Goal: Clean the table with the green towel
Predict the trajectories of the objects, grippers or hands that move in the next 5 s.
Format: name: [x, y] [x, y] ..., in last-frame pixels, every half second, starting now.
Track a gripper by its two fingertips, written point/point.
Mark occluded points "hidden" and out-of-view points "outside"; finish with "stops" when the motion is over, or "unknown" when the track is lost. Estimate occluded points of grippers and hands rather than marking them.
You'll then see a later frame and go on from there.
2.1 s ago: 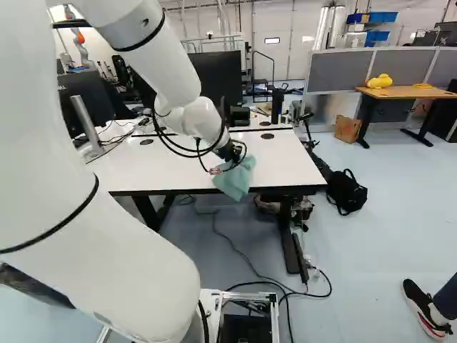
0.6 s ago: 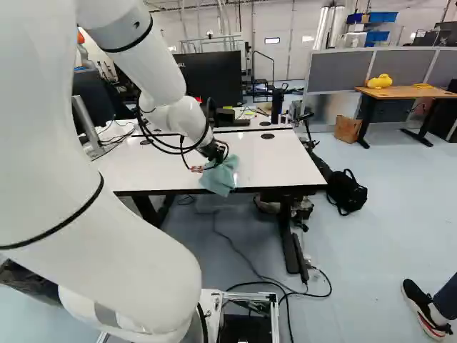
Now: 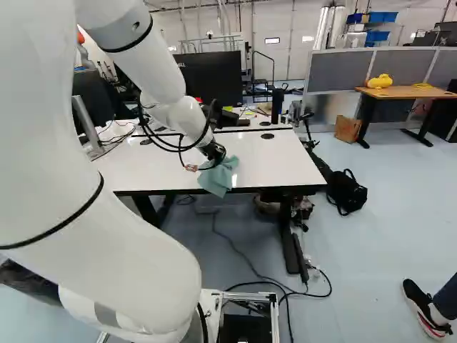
green towel: [218, 177] [218, 176] [224, 170] [234, 170] [244, 170] [254, 170] [258, 171] [257, 173] [257, 174] [254, 174] [250, 176]
robot's right gripper: [219, 163]/[223, 164] [219, 162]/[223, 164] [229, 158]/[232, 159] [240, 158]/[243, 159] [251, 158]/[255, 160] [263, 160]/[266, 162] [267, 161]/[270, 163] [266, 165]/[270, 167] [266, 166]/[269, 169] [264, 169]/[267, 171] [258, 172]/[262, 174]

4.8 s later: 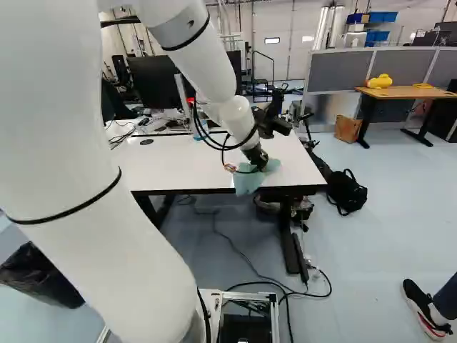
green towel: [253, 176] [246, 177] [240, 176] [240, 171] [243, 167] [251, 167] [249, 172] [245, 177] [236, 180] [230, 179] [229, 174]
robot's right gripper: [262, 170]/[265, 172] [253, 174]/[256, 176] [245, 168]/[248, 170] [241, 162]/[245, 164] [248, 159]/[251, 161] [258, 160]/[261, 162] [259, 166]/[263, 168] [254, 172]/[257, 174] [243, 172]/[246, 174] [233, 170]/[236, 172] [231, 164]/[235, 165]

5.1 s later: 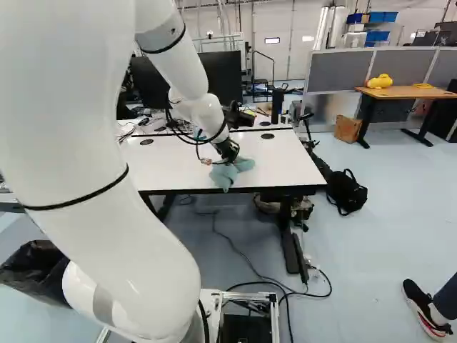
green towel: [229, 172] [234, 169] [234, 168] [233, 166] [230, 167] [228, 169] [224, 168] [217, 166] [210, 164] [207, 165] [204, 167]
robot's right gripper: [232, 163]/[235, 164] [240, 160]/[243, 162] [246, 160]/[249, 161] [242, 154]/[245, 156] [232, 156]/[236, 158] [226, 160]/[230, 162] [226, 160]/[230, 162] [221, 153]/[224, 155] [211, 152]/[214, 153] [204, 152]/[208, 153] [195, 148]/[216, 155]

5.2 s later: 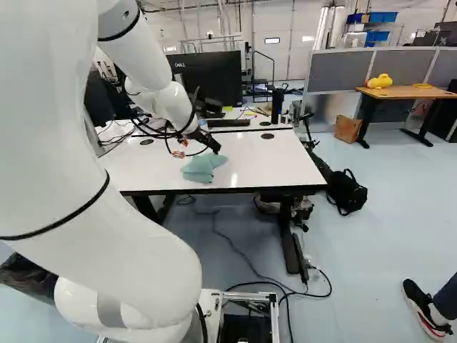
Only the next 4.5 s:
robot's right gripper: [192, 146]/[218, 155] [200, 145]/[226, 154] [208, 143]/[234, 153] [209, 144]/[234, 154] [210, 147]/[236, 155] [209, 151]/[237, 157] [206, 156]/[235, 160] [201, 160]/[232, 162] [197, 163]/[228, 164] [195, 164]/[227, 164]

